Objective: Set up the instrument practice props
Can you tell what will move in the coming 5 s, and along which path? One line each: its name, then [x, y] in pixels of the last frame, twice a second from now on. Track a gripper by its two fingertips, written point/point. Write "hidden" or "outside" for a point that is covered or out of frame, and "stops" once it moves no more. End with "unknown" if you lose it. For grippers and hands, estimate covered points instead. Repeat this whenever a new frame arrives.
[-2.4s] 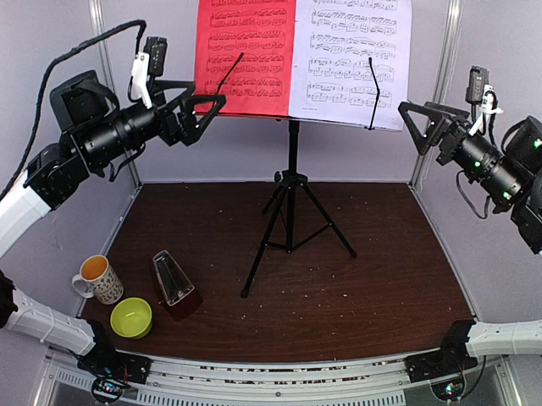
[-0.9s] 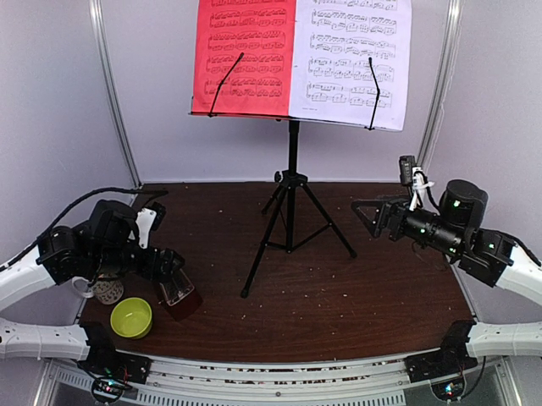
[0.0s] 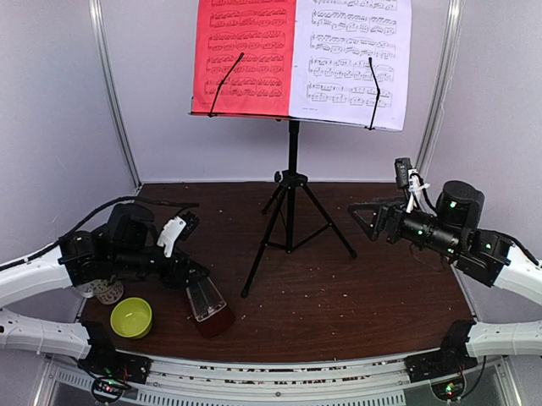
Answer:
red-brown metronome: [208, 304] [238, 300] [268, 297] [298, 294] [299, 293] [299, 293] [298, 293] [304, 290] [308, 286] [312, 284] [314, 284]
clear plastic metronome cover: [204, 295] [238, 292] [272, 290] [307, 287] [307, 287] [307, 287] [306, 286] [315, 283] [318, 280] [324, 279] [327, 279]
left gripper: [208, 273]/[196, 264] [242, 270]/[231, 261] [276, 266]/[266, 257] [309, 263]/[301, 254] [281, 261]/[272, 255] [250, 260]/[241, 256] [249, 270]/[242, 266] [252, 297]/[244, 292] [275, 326]/[262, 322] [291, 329]/[277, 319] [298, 329]/[286, 316]
right gripper: [349, 208]/[375, 201] [348, 213]/[374, 207] [348, 218]/[373, 212] [347, 222]/[373, 217] [318, 249]/[338, 240] [288, 277]/[303, 263] [285, 275]/[300, 262] [296, 269]/[313, 258] [305, 261]/[324, 253] [313, 259]/[335, 251] [316, 259]/[340, 250]

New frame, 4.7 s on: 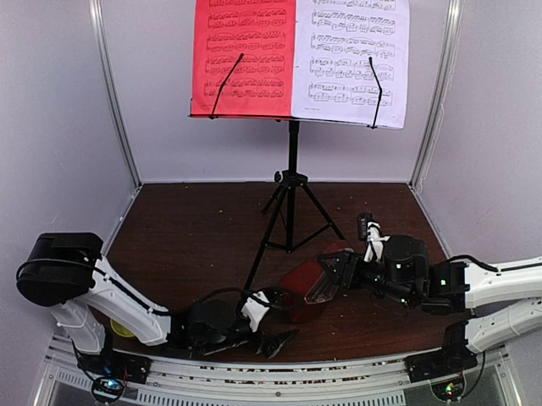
red-brown metronome: [314, 283] [315, 284] [315, 284] [315, 284] [315, 284] [315, 284] [303, 291] [287, 294] [284, 297] stops
clear plastic metronome cover: [328, 278] [327, 279] [327, 279] [328, 279] [329, 279] [328, 279] [311, 288] [288, 289] [284, 291] stops
left gripper: [299, 331]/[285, 317] [296, 327]/[287, 316] [295, 324]/[288, 315] [296, 322]/[289, 314] [296, 321]/[289, 314] [295, 321]/[288, 313] [273, 289]/[261, 290] [254, 289]/[245, 282] [257, 286]/[248, 283] [266, 301]/[255, 291] [282, 297]/[263, 289]
right gripper: [318, 258]/[340, 250] [315, 260]/[339, 251] [315, 260]/[339, 252] [316, 259]/[340, 251] [316, 259]/[340, 251] [315, 259]/[340, 251] [297, 269]/[319, 261] [267, 278]/[290, 268] [272, 280]/[288, 268] [299, 278]/[309, 266] [327, 272]/[339, 266]

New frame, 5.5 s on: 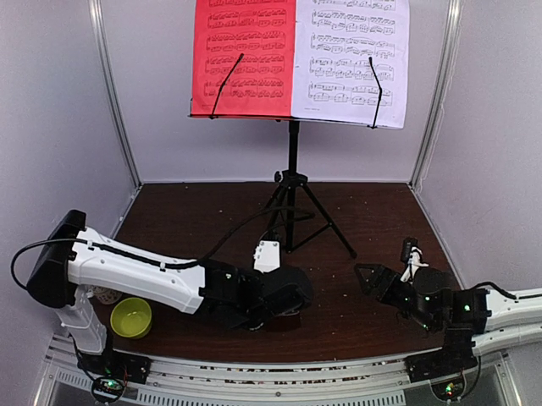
red-brown metronome: [285, 298] [279, 297] [276, 290] [275, 271] [270, 263] [264, 259] [259, 261] [257, 260] [257, 260] [258, 262] [262, 265]
left gripper: [298, 294]/[271, 288] [296, 296]/[268, 288] [292, 300]/[265, 283] [290, 280]/[263, 264] [285, 269]/[257, 255] [280, 263]/[251, 249] [275, 264]/[247, 250] [274, 263]/[246, 249] [274, 262]/[246, 248] [275, 263]/[247, 250] [278, 269]/[250, 254]
right gripper: [355, 267]/[369, 266] [347, 273]/[361, 272] [332, 291]/[344, 290] [317, 290]/[335, 280] [298, 283]/[316, 273] [280, 278]/[297, 268] [268, 274]/[283, 267] [264, 272]/[276, 266] [265, 272]/[277, 266] [271, 274]/[281, 267] [282, 277]/[296, 267]

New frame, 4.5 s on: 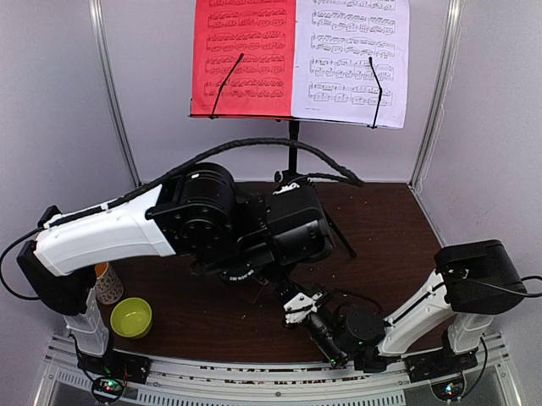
red-brown metronome: [258, 261] [262, 265] [269, 265] [269, 267] [284, 277] [290, 285] [292, 290] stops
left gripper: [275, 263]/[246, 250] [278, 269]/[249, 254] [284, 273]/[257, 256] [284, 279]/[258, 262] [299, 288]/[274, 270] [307, 295]/[281, 276] [310, 300]/[282, 281] [296, 300]/[277, 281] [287, 295]/[275, 278] [292, 286]/[281, 268] [294, 279]/[285, 263]
right gripper: [270, 274]/[280, 267] [281, 277]/[295, 268] [289, 285]/[309, 257] [298, 305]/[318, 274] [321, 301]/[343, 274] [336, 280]/[358, 267] [331, 279]/[351, 271] [318, 266]/[335, 260] [305, 257]/[319, 252] [299, 256]/[310, 251] [299, 255]/[309, 250]

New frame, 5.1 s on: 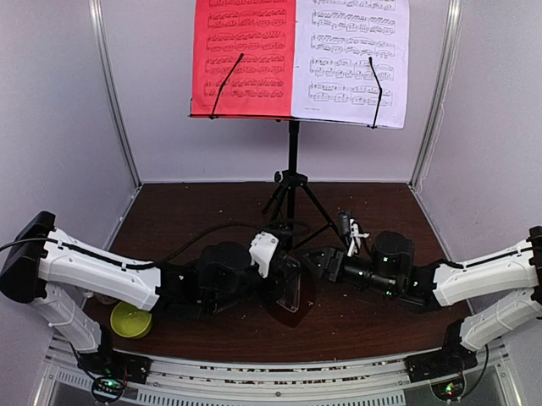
red-brown metronome: [290, 291] [290, 291] [290, 291] [290, 291] [290, 291] [290, 291] [290, 291] [290, 291] [290, 291] [290, 291] [278, 278]
clear plastic metronome cover: [287, 284] [287, 285] [286, 289] [247, 273] [192, 270] [192, 275] [194, 279] [194, 279] [194, 279] hidden hidden
left gripper: [295, 278]/[285, 263] [296, 275]/[287, 262] [296, 279]/[286, 266] [251, 259]/[243, 251] [197, 248]/[190, 243] [200, 255]/[192, 252] [203, 252]/[198, 240] [206, 240]/[198, 236] [231, 272]/[224, 267] [242, 284]/[235, 280] [241, 285]/[234, 281]
right gripper: [299, 255]/[309, 250] [300, 256]/[310, 252] [300, 256]/[310, 252] [300, 255]/[310, 251] [300, 255]/[310, 251] [300, 255]/[310, 251] [300, 255]/[310, 251] [303, 256]/[313, 252] [316, 266]/[325, 262] [314, 292]/[320, 288] [295, 273]/[302, 270]

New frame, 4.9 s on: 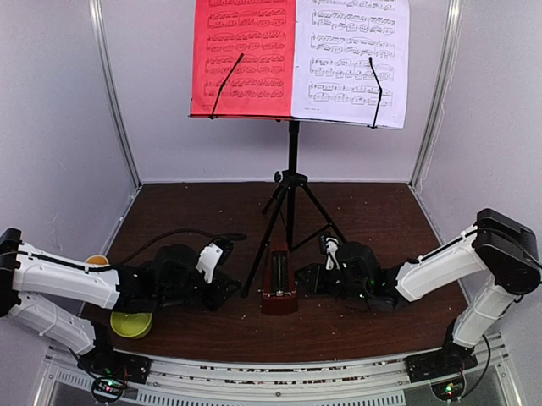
right gripper: [295, 273]/[302, 270] [301, 274]/[307, 271] [286, 269]/[292, 266] [278, 267]/[284, 264] [278, 267]/[284, 264] [279, 265]/[285, 261] [274, 262]/[280, 258] [272, 259]/[278, 256] [279, 262]/[285, 259] [280, 269]/[286, 265] [272, 267]/[278, 264]

